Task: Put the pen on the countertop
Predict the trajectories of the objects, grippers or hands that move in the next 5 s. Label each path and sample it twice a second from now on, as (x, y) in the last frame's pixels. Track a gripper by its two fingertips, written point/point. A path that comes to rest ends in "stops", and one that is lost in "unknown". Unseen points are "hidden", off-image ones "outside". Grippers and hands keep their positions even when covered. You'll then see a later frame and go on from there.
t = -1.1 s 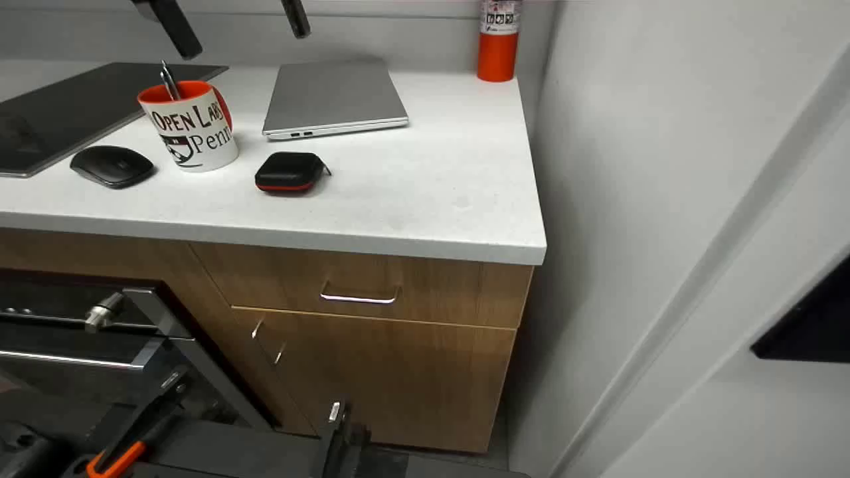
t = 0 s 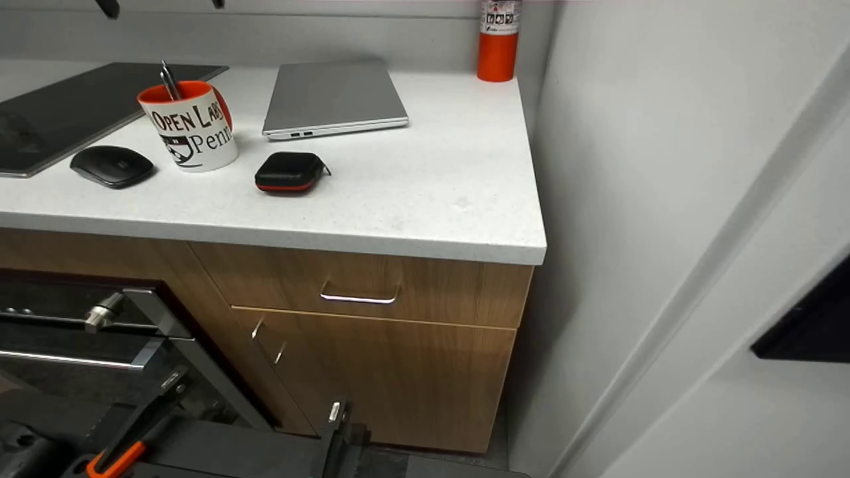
black pen: (183, 110) (183, 110) (183, 110) (183, 110) (183, 110) (183, 110) (186, 110) (172, 74) (178, 38) (198, 32) (232, 45)
black robot gripper: (113, 16)/(219, 7) (94, 27)/(200, 19) (86, 37)/(187, 28) (100, 51)/(189, 40) (122, 66)/(194, 58) (148, 72)/(191, 66) (163, 74)/(182, 71) (141, 34)/(154, 31) outside outside outside

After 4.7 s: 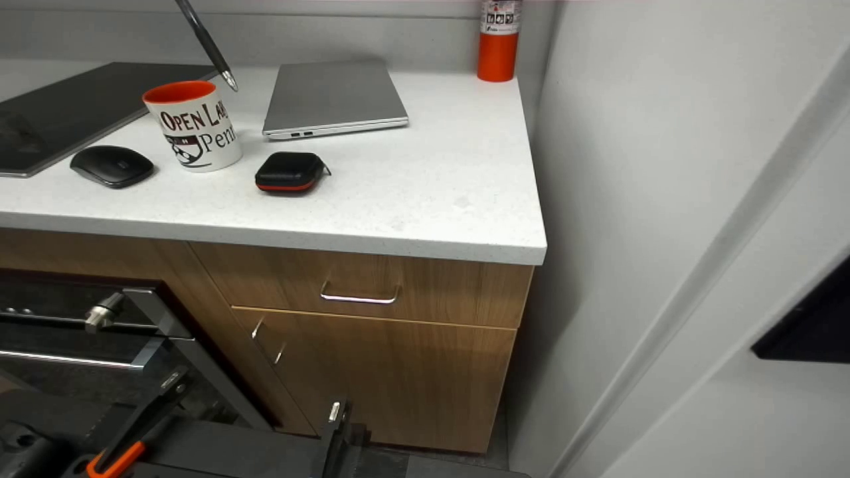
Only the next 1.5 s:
black pen: (202, 39) (259, 51) (320, 92) (381, 135)
black robot gripper: outside (231, 3)/(242, 0) (288, 49)/(299, 47) (349, 99)/(360, 97)

